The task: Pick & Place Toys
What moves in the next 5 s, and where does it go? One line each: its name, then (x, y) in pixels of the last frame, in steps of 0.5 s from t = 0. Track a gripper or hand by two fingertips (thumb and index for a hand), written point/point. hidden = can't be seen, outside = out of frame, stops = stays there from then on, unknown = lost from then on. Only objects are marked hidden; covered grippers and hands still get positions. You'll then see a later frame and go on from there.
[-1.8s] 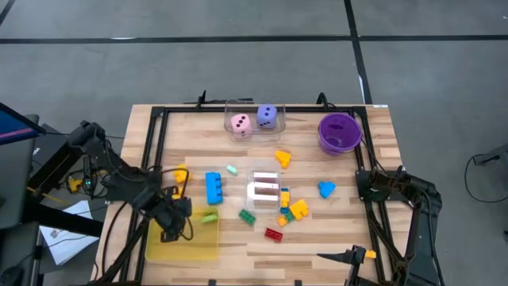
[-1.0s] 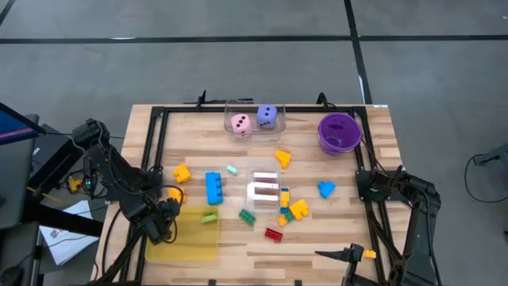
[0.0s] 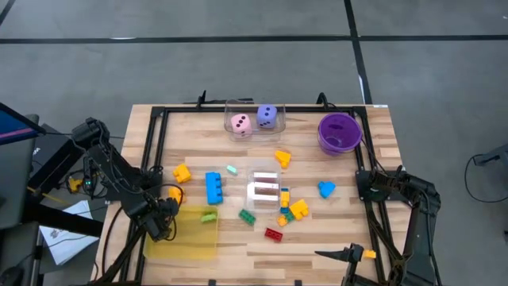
robot's left gripper: (162, 213)/(164, 223) (167, 225)/(166, 234) (179, 247)/(179, 248) (205, 241)/(205, 241) (213, 238)/(213, 238) (217, 236)/(217, 236) (214, 234)/(214, 234) (216, 218)/(213, 225) (212, 192)/(211, 206) (222, 147)/(227, 158) (234, 143)/(235, 153)
robot's right gripper: outside/(314, 253) outside/(313, 252) outside/(313, 252) outside/(313, 251) outside/(313, 251) outside/(312, 253) outside/(312, 253) outside/(312, 253) (300, 284)/(310, 250) (297, 282)/(308, 248) (296, 280)/(306, 246)

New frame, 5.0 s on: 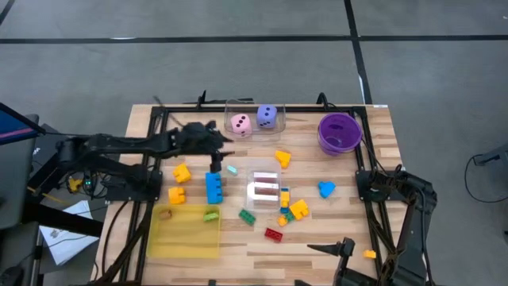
mint green block: (232, 169) (232, 169) (231, 170) (230, 171) (229, 170) (230, 169) (211, 185) (192, 202) (181, 214) stops
robot's left gripper: (234, 143)/(235, 153) (235, 159)/(234, 168) (234, 164)/(232, 173) (231, 166)/(229, 175) (232, 166)/(231, 170) (232, 166)/(231, 169) (213, 185)/(211, 188) (191, 204)/(190, 207) (179, 213)/(179, 216) stops

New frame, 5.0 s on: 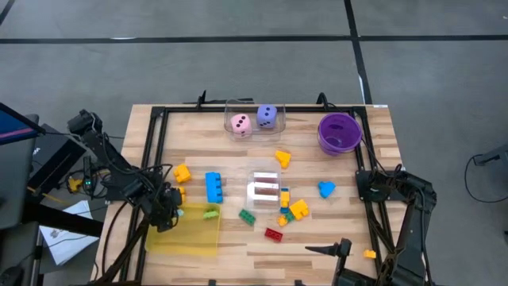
robot's left gripper: (177, 209)/(178, 215) (181, 218)/(179, 225) (194, 224)/(194, 225) (205, 245)/(205, 245) (211, 245)/(211, 245) (217, 247)/(217, 247) (214, 251)/(214, 251) (212, 255)/(212, 255) (214, 252)/(214, 252) (219, 253)/(219, 253) (221, 233)/(220, 235)

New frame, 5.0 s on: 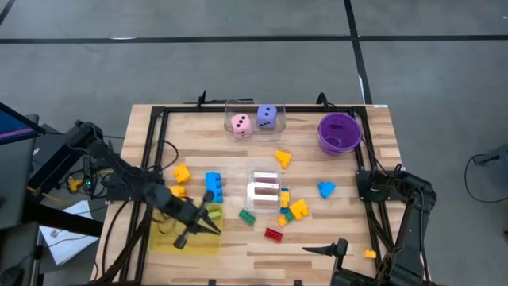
robot's left gripper: (221, 233)/(220, 235) (207, 216)/(203, 226) (220, 157)/(228, 173) (239, 165)/(245, 188) (243, 223)/(231, 245) (258, 224)/(248, 245) (260, 226)/(247, 241) (255, 221)/(243, 235) (253, 223)/(241, 237) (250, 222)/(240, 237) (251, 229)/(240, 244)

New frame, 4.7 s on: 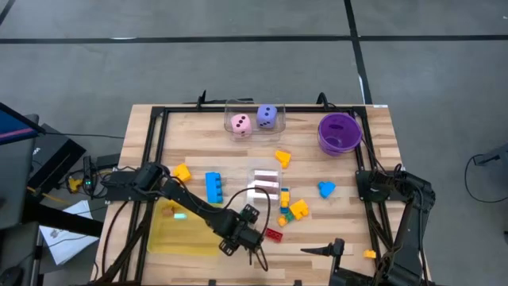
hand on the left: outside outside outside outside outside outside outside outside (15, 51)/(11, 55) (24, 61)/(20, 67) outside
hand on the right: outside outside outside outside outside outside outside outside outside (134, 8)/(138, 11) (145, 13)/(149, 16)
robot's left gripper: (250, 222)/(240, 237) (250, 232)/(238, 247) (249, 240)/(237, 254) (257, 232)/(246, 245) (255, 232)/(244, 244) (253, 231)/(242, 243) (251, 230)/(240, 242) (249, 232)/(240, 241) (250, 237)/(245, 242) (252, 239)/(248, 246) (219, 229)/(216, 238)

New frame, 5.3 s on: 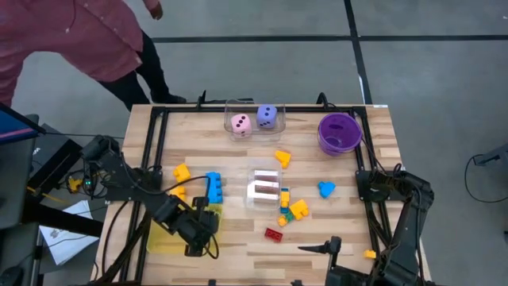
red pen-like tool: hidden (12, 172) (41, 70) (63, 14) hidden hidden hidden hidden hidden hidden hidden
hand on the left: outside (15, 158)/(7, 164) (39, 68)/(32, 76) (60, 11)/(56, 16) outside outside outside outside outside outside outside
hand on the right: (153, 17)/(158, 19) (153, 17)/(158, 18) (161, 11)/(166, 13) (90, 25)/(98, 32) outside outside outside outside outside outside outside
robot's left gripper: (211, 225)/(210, 234) (210, 229)/(209, 237) (209, 224)/(210, 232) (211, 225)/(211, 232) (213, 225)/(212, 234) (211, 227)/(210, 236) (217, 230)/(212, 240) (231, 220)/(226, 231) (231, 206)/(228, 216) stops
robot's right gripper: (290, 282)/(297, 248) (290, 282)/(296, 248) (290, 282)/(296, 248) (290, 282)/(296, 248) (289, 281)/(296, 247) (289, 281)/(296, 248) (290, 279)/(296, 246) (292, 237)/(305, 213) (288, 221)/(296, 200) (290, 234)/(287, 211) (290, 236)/(286, 214)

